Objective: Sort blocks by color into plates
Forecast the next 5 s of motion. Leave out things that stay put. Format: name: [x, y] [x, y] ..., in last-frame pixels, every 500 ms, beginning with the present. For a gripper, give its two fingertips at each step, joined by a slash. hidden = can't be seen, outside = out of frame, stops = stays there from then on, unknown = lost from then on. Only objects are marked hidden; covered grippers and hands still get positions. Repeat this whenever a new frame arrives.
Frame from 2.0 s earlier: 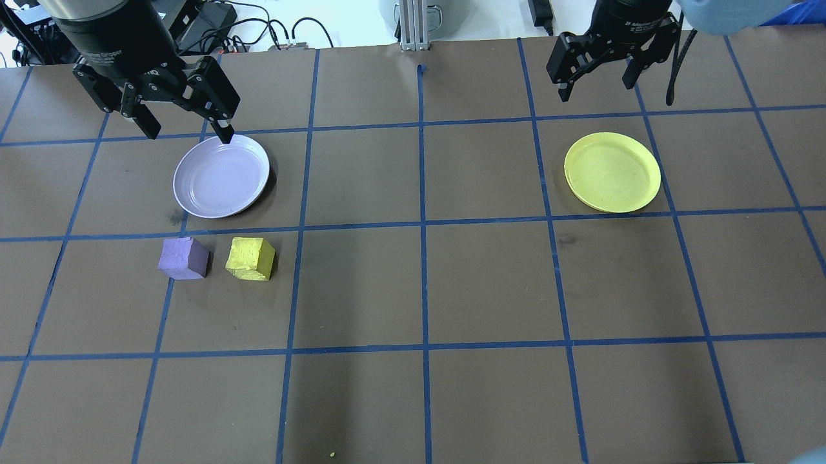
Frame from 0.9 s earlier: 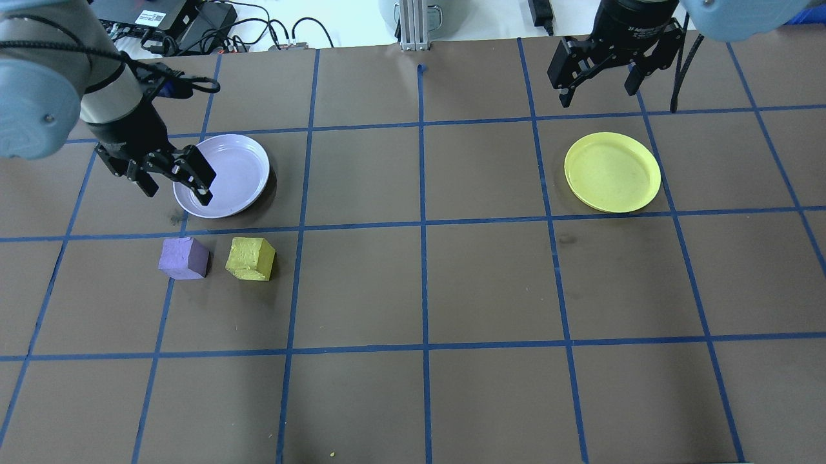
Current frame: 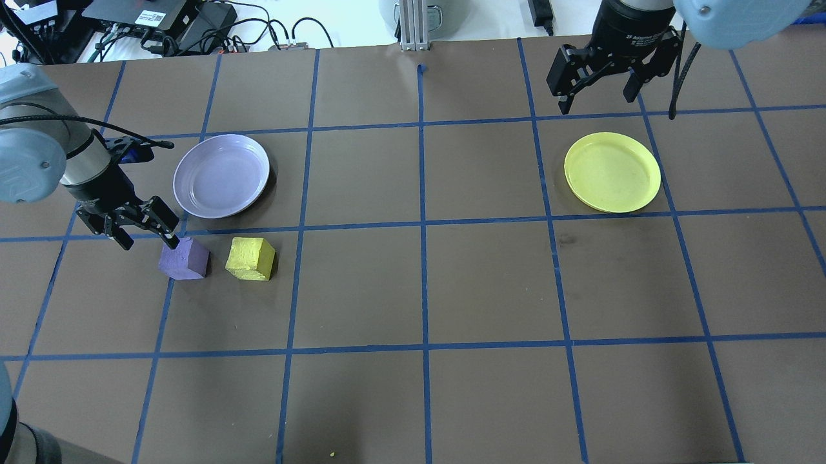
purple block: [183, 258] [183, 258] [183, 258] [186, 246] [188, 213] [191, 167] [197, 154] [212, 148] stops
left gripper: [128, 246]/[174, 246] [140, 257]/[185, 251] [159, 259]/[198, 255] [163, 241]/[198, 244] [166, 203]/[200, 211] [171, 156]/[203, 165] [175, 144]/[208, 154] [169, 152]/[212, 157] [174, 181]/[221, 182] [198, 222]/[244, 223] [223, 240]/[266, 243]

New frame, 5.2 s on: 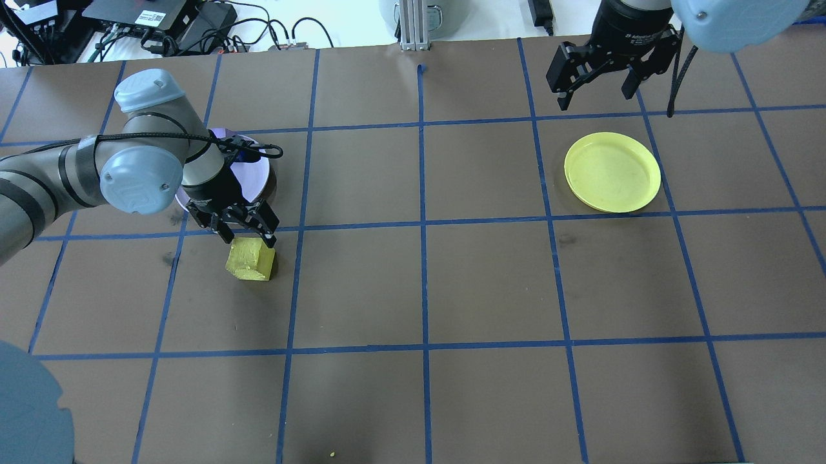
yellow block: [250, 258] [250, 258] [250, 258] [251, 258] [266, 256] [345, 257] [422, 270] [449, 277] [462, 272] stops
left gripper: [230, 241]/[272, 245] [225, 241]/[268, 247] [226, 246]/[269, 253] [229, 251]/[271, 259] [247, 245]/[282, 252] [323, 246]/[360, 251] [400, 261]/[437, 260] [425, 269]/[463, 265] [419, 267]/[472, 256] [362, 227]/[417, 215] [251, 166]/[310, 156]
right gripper: [563, 107]/[627, 97] [563, 108]/[626, 97] [562, 111]/[626, 99] [562, 113]/[626, 101] [564, 106]/[627, 93] [563, 107]/[627, 94] [562, 108]/[626, 97] [564, 107]/[627, 95] [564, 107]/[629, 95] [563, 107]/[628, 95] [555, 122]/[619, 117]

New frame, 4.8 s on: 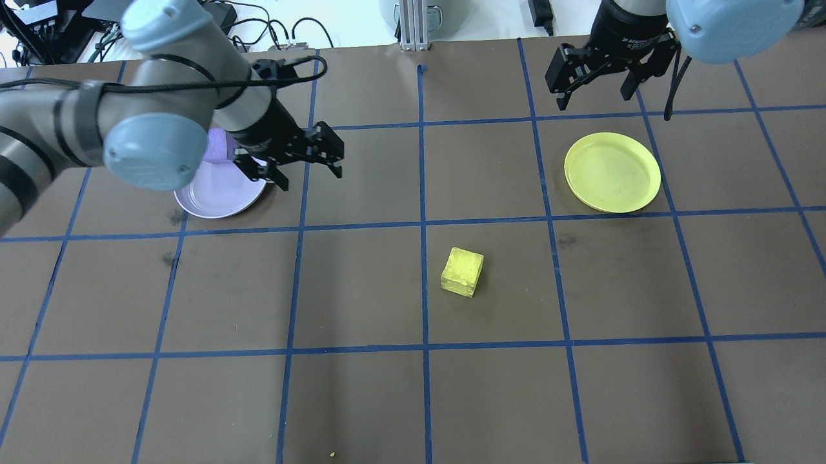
yellow block: [462, 272] [462, 272] [462, 272] [462, 272] [462, 272] [462, 272] [462, 272] [456, 267] [463, 233] [524, 169] [600, 151]
left gripper: [285, 188]/[339, 175] [196, 130]/[262, 125] [192, 112]/[265, 116] [196, 109]/[268, 113] [193, 108]/[266, 111] [204, 95]/[275, 99] [198, 99]/[270, 105] [194, 104]/[265, 111] [194, 106]/[265, 114] stops
right gripper: [561, 108]/[626, 98] [543, 145]/[607, 148] [492, 186]/[552, 194] [445, 206]/[499, 217] [440, 228]/[492, 238] [442, 248]/[493, 258] [437, 259]/[485, 268] [437, 256]/[474, 264] [448, 222]/[482, 229] [510, 161]/[543, 163] [585, 148]/[620, 142]

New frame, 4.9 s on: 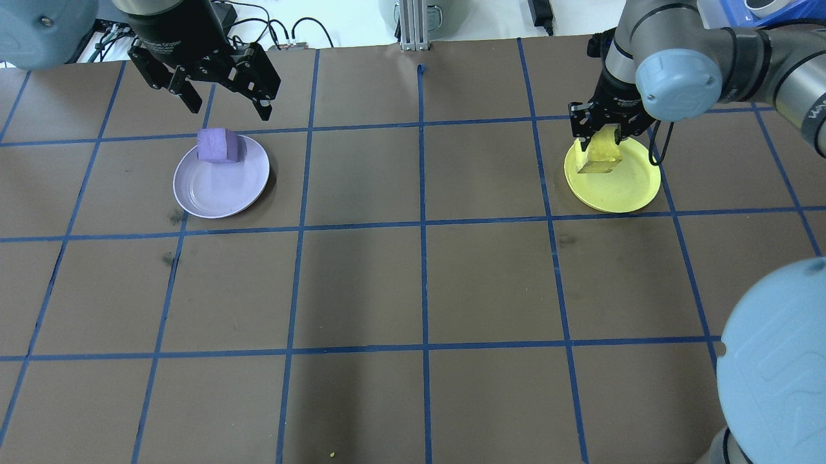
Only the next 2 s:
right gripper: [583, 147]/[618, 140] [599, 155]/[633, 148] [590, 149]/[643, 147] [596, 133]/[661, 131] [575, 131]/[649, 131]

